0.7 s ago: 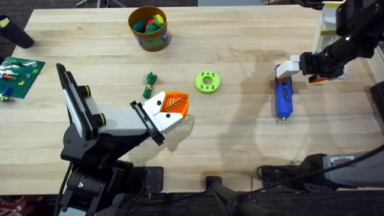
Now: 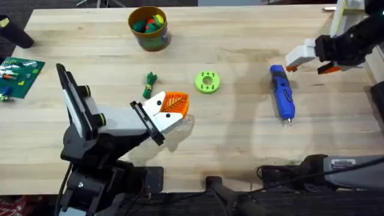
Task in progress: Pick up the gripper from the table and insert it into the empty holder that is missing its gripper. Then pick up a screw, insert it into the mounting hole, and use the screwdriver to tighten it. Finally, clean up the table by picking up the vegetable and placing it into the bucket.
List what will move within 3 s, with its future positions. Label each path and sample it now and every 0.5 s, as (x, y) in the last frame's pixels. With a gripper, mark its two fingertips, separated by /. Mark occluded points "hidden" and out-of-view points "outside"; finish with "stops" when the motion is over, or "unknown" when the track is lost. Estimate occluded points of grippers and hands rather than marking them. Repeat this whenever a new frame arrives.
right gripper: (289, 71)/(319, 74) (280, 78)/(308, 79) (270, 85)/(297, 84) (262, 90)/(290, 87) (262, 90)/(290, 88) (267, 89)/(288, 87) (272, 87)/(287, 85)

